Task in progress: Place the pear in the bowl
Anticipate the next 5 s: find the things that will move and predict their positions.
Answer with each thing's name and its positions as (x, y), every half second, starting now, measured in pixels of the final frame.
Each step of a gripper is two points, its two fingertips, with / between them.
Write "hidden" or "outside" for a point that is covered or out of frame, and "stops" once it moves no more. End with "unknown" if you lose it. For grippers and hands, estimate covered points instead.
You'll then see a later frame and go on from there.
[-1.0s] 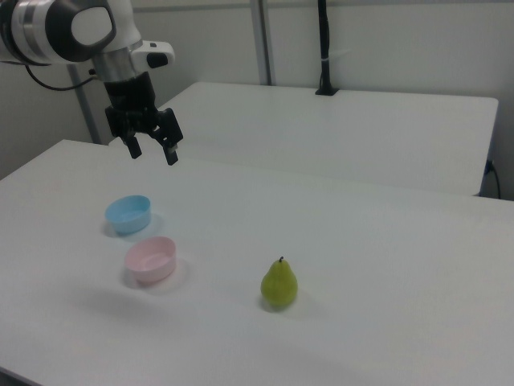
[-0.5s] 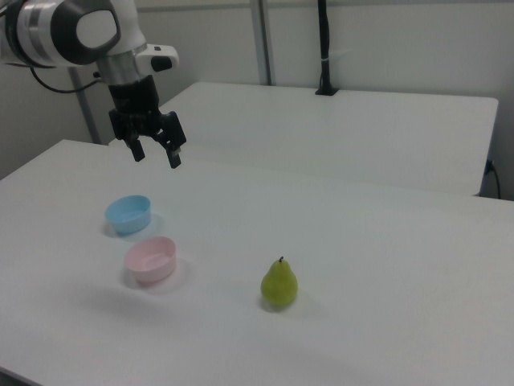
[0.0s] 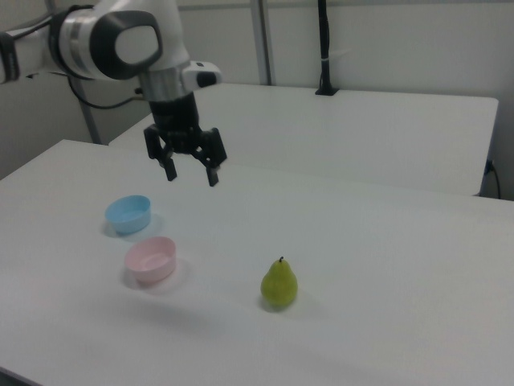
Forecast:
green pear: (279, 285) (279, 285) (279, 285) (279, 285) (277, 272) (228, 249) (176, 228) (169, 236) (162, 244) (157, 250) (157, 250)
gripper: (213, 183)/(175, 179) (262, 218)/(223, 212) (292, 262)/(254, 254) (300, 283)/(267, 276) (296, 279)/(272, 274) (239, 237)/(217, 235) (183, 228)/(164, 226) (165, 243)/(146, 240) (168, 248)/(144, 245) (168, 216)/(139, 213) (174, 174)/(143, 168)

